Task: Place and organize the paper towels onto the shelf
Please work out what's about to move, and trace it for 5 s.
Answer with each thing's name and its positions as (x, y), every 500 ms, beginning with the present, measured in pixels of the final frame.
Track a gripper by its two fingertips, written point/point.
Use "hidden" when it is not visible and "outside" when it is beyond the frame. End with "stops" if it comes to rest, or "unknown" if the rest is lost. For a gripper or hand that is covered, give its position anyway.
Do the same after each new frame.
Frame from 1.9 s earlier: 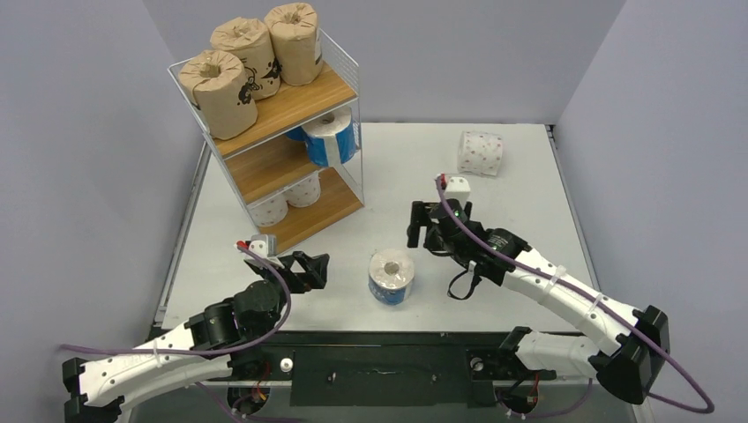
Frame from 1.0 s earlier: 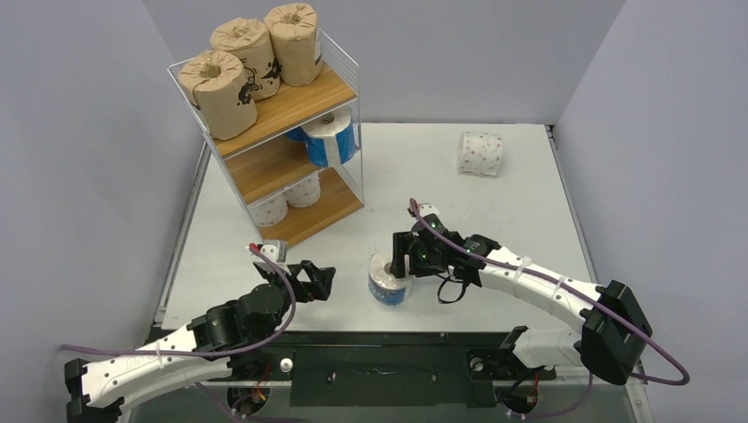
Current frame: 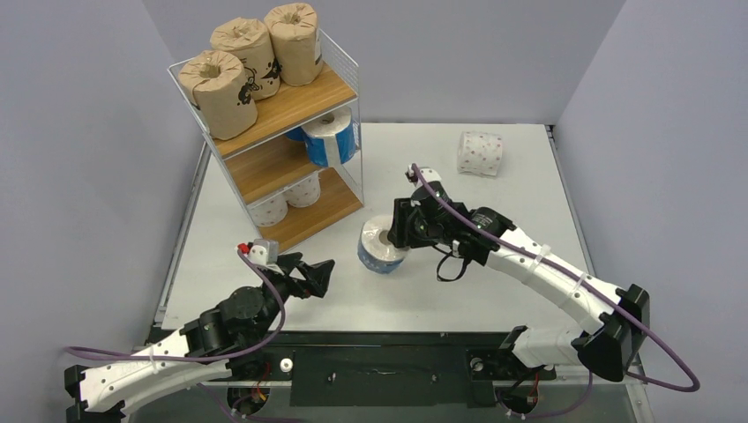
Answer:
blue-wrapped paper roll: (382, 244) (361, 204) (329, 184) (307, 185) (296, 176) (291, 174) (288, 176) (283, 177) (278, 173) (275, 166) (273, 163)
robot's left gripper: (303, 254)/(333, 260) (291, 243)/(322, 252) (276, 229)/(311, 244) (270, 221)/(308, 236) (273, 216)/(313, 227) (277, 209)/(318, 215) (272, 203)/(310, 203) (268, 198)/(304, 196) (261, 190)/(296, 186) (259, 180)/(294, 175) (253, 177)/(292, 172)
robot's right gripper: (389, 237)/(401, 236) (367, 196)/(380, 195) (336, 177)/(349, 177) (313, 177)/(326, 178) (304, 168)/(317, 170) (299, 167)/(311, 169) (296, 169)/(308, 171) (288, 164)/(305, 167) (285, 161)/(305, 165) (311, 157)/(330, 162) (331, 160)/(350, 165)

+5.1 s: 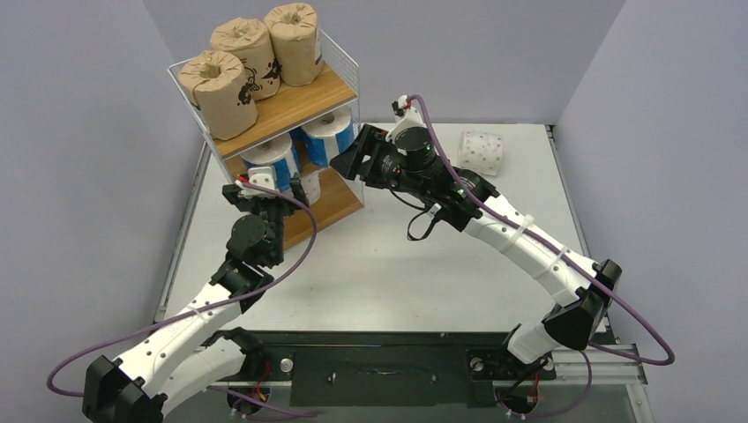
blue-wrapped paper roll: (272, 162) (271, 162) (271, 162) (268, 160) (263, 156) (258, 150) stops
robot's left gripper: (254, 176)/(294, 172) (259, 175)/(300, 183) (221, 195)/(255, 205) (198, 203)/(234, 208) (198, 205)/(234, 209) (204, 206)/(240, 210) (208, 207)/(244, 211) (214, 207)/(249, 211) stops
robot's right gripper: (332, 161)/(351, 167) (350, 156)/(365, 159) (300, 184)/(305, 183) (281, 178)/(286, 178) (265, 166)/(271, 167) (258, 162)/(264, 164) (307, 161)/(315, 162) (339, 137)/(356, 142) (324, 145)/(340, 151) (314, 155)/(330, 158) (354, 122)/(360, 125)

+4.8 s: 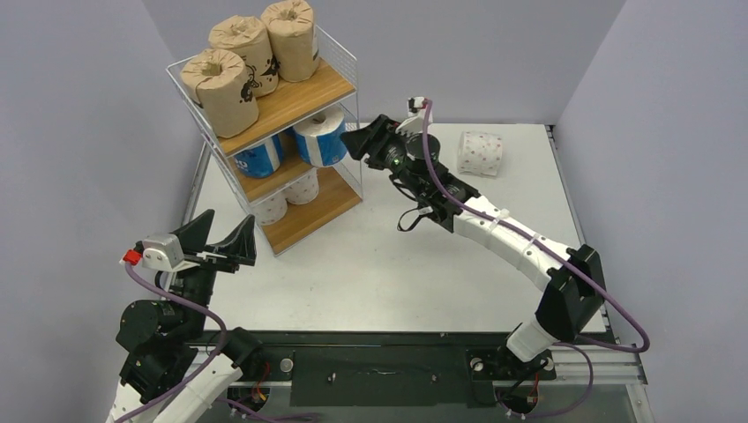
blue-wrapped paper roll: (257, 148) (257, 148) (248, 147) (241, 142) stops
blue-wrapped paper roll: (320, 137) (318, 138) (296, 146) (286, 144) stops
robot's left gripper: (217, 209)/(252, 213) (215, 210)/(250, 214) (215, 210)/(250, 214) (217, 211)/(252, 214) (217, 211)/(252, 214) (237, 204)/(271, 210) (318, 208)/(350, 221) (365, 227)/(395, 244) (362, 251)/(390, 267) stops
robot's right gripper: (343, 134)/(356, 139) (345, 129)/(349, 132) (320, 146)/(325, 148) (301, 150)/(306, 152) (301, 151)/(307, 154) (354, 155)/(367, 160) (455, 171)/(475, 184) (496, 169)/(512, 189) (512, 143)/(523, 162) (496, 138)/(507, 155) (479, 148)/(490, 163)

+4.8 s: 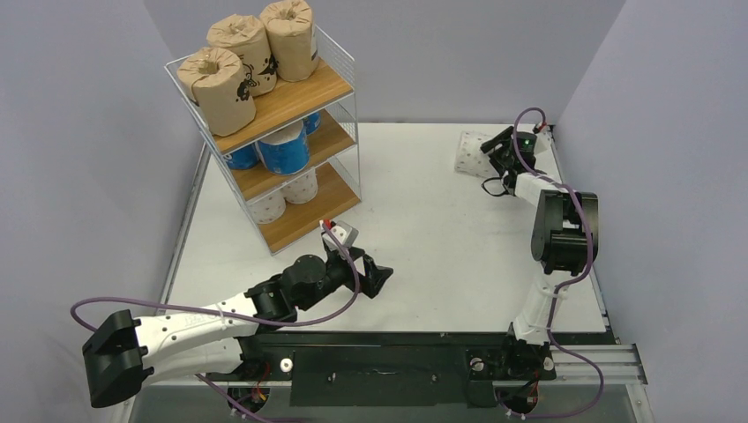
white dotted paper roll: (477, 154) (475, 156) (472, 158) (472, 158) (472, 158) (478, 161) (466, 182) (434, 235) (417, 271) stops
robot's left gripper: (366, 252)/(392, 269) (363, 255)/(388, 272) (362, 256)/(387, 272) (363, 259)/(389, 274) (363, 257)/(389, 272) (360, 258)/(386, 273) (344, 256)/(371, 268) (338, 259)/(364, 270) (336, 264)/(363, 274) (334, 263)/(361, 272) (319, 264)/(349, 265)
robot's right gripper: (483, 144)/(494, 159) (475, 154)/(486, 170) (488, 151)/(500, 168) (480, 145)/(490, 160) (481, 146)/(486, 156) (485, 155)/(489, 162) (456, 159)/(462, 162) (424, 232)/(431, 232) (402, 271)/(409, 270) (390, 270)/(413, 262) (422, 235)/(446, 240)

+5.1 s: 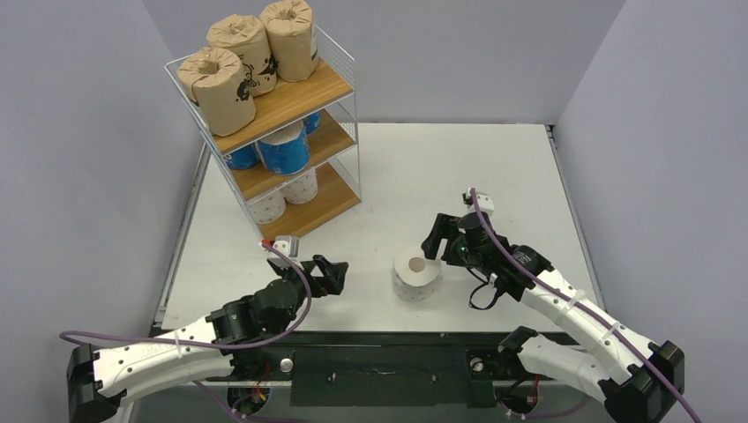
white dotted paper roll: (415, 275) (415, 275) (412, 272) (395, 257) (378, 242) (359, 226) (340, 209) (331, 199) (329, 193) stops
robot's left gripper: (316, 262)/(346, 263) (315, 262)/(343, 263) (313, 262)/(341, 263) (310, 260)/(340, 264) (297, 243)/(329, 249) (288, 245)/(320, 250) (281, 249)/(312, 253) (278, 251)/(309, 255) stops
robot's right gripper: (422, 245)/(445, 250) (417, 262)/(438, 265) (419, 265)/(434, 267) (422, 264)/(431, 266) (393, 235)/(402, 237) (351, 207)/(360, 209) (340, 195)/(348, 198) (339, 192)/(347, 196) (336, 184)/(344, 189) (332, 180)/(344, 188) (338, 181)/(352, 190)

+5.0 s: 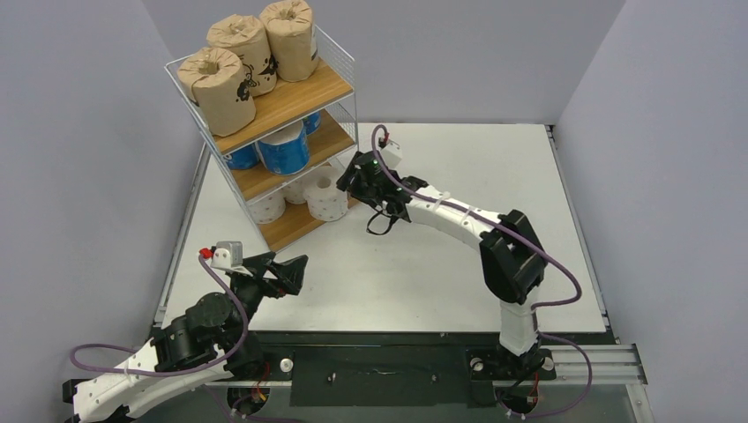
robot's right gripper: (339, 181)/(353, 189) (342, 213)/(342, 213) (323, 214)/(323, 214) (323, 203)/(323, 203) (325, 197)/(325, 197) (323, 198)/(323, 198) (322, 200)/(322, 200) (354, 188)/(354, 188) (351, 193)/(351, 193) (338, 191)/(338, 191) (347, 203)/(347, 203)

